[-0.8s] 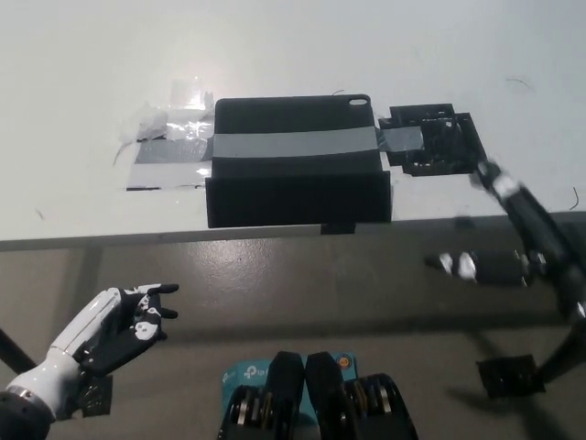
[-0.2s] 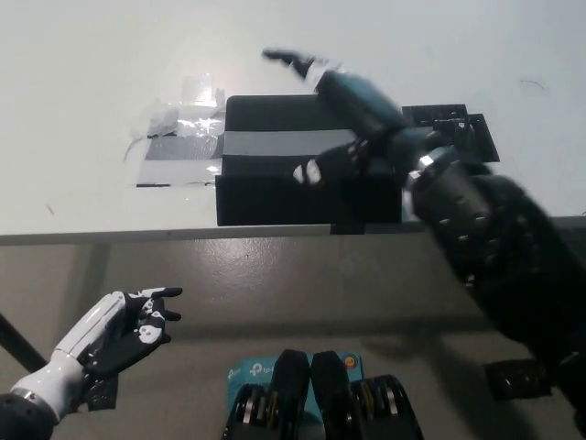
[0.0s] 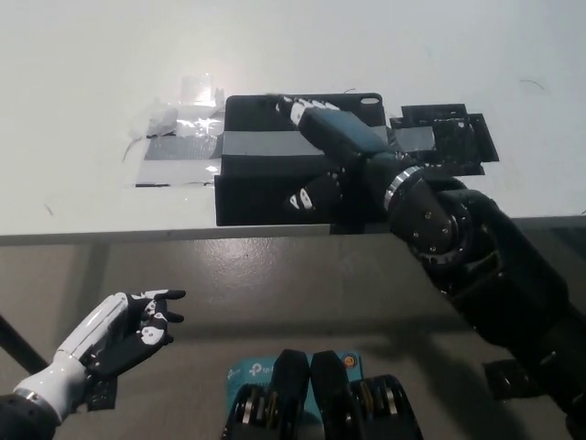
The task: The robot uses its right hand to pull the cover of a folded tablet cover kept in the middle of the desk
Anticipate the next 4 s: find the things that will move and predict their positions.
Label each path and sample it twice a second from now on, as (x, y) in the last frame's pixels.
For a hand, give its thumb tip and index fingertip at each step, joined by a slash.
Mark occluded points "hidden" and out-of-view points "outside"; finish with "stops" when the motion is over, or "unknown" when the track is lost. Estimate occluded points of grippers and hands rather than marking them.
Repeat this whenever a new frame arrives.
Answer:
black tablet cover: (308, 159) (301, 159) (301, 159) (305, 160) (308, 161) (304, 173) (302, 188) stops
left robot hand: (161, 301)/(186, 293) (165, 305)/(189, 299) (165, 305)/(190, 299) (166, 301)/(191, 297) (167, 294)/(192, 292) (169, 286)/(195, 284) stops
right robot hand: (283, 204)/(267, 97) (313, 185)/(282, 92) (324, 219)/(286, 133) (338, 241)/(302, 157) (348, 260)/(319, 179) (346, 310)/(331, 228) (353, 368)/(340, 282) (393, 362)/(395, 270) (462, 317)/(498, 225)

